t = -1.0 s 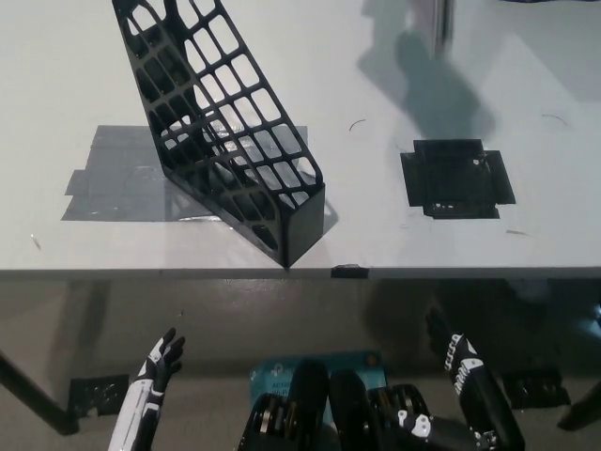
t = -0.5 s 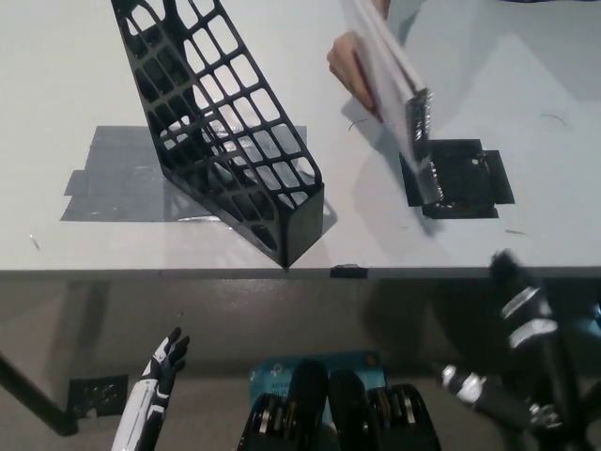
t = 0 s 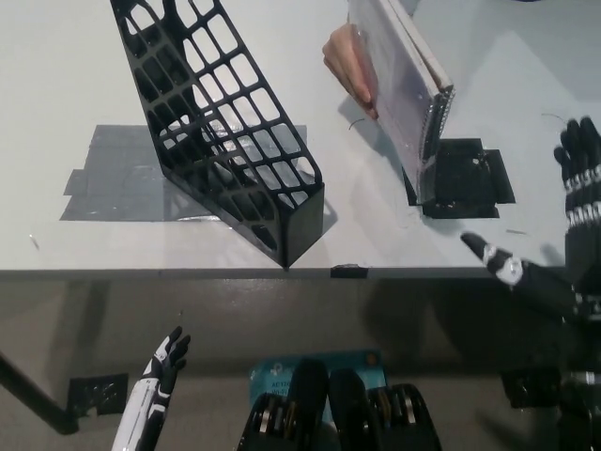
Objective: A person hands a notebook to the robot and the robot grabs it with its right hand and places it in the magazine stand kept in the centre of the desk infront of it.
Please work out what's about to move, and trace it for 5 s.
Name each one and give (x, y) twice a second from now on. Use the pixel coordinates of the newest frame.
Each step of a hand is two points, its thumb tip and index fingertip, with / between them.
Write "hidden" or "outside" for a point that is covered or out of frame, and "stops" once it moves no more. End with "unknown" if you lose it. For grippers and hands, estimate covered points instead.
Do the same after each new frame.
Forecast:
purple spiral notebook: (402, 81) (432, 73) (434, 73) (424, 82) (408, 90) (380, 115) (394, 136) (427, 94) (427, 19) (399, 0) (316, 3)
left robot hand: (166, 363)/(180, 327) (168, 360)/(182, 322) (168, 359)/(181, 321) (166, 358)/(179, 321) (165, 355)/(179, 318) (165, 353)/(178, 316) stops
right robot hand: (462, 236)/(587, 117) (419, 188)/(519, 66) (384, 129)/(472, 11) (384, 112)/(464, 11) (373, 148)/(439, 64) (362, 133)/(427, 80) (407, 95)/(457, 68) (454, 46)/(507, 38) outside outside outside
human hand: (393, 77)/(377, 117) (411, 73)/(397, 114) (417, 75)/(405, 115) (394, 75)/(381, 115) (381, 77)/(370, 118) (346, 89)/(314, 139) (371, 13)/(321, 28) outside outside outside outside

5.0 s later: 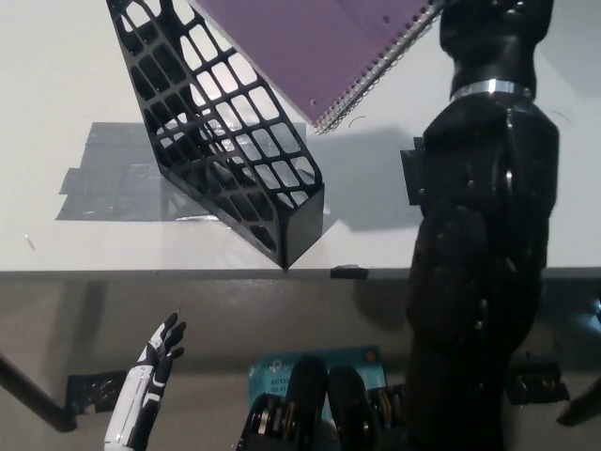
purple spiral notebook: (316, 3) (301, 9) (291, 11) (270, 26) (261, 53) (251, 91) (238, 109) (229, 117) (221, 119) (214, 123) (210, 125)
left robot hand: (162, 350)/(177, 313) (162, 349)/(177, 310) (163, 346)/(177, 307) (164, 343)/(178, 303) (166, 340)/(180, 299) (168, 338)/(181, 296) (171, 334)/(183, 291) (172, 334)/(183, 290) (173, 331)/(184, 288) (176, 318)/(186, 273) (178, 303)/(189, 256)
right robot hand: outside outside outside outside outside (254, 21)/(306, 17) (258, 36)/(307, 23) (259, 53)/(346, 7) (349, 24)/(453, 0) (483, 67)/(578, 38) (523, 166)/(599, 94)

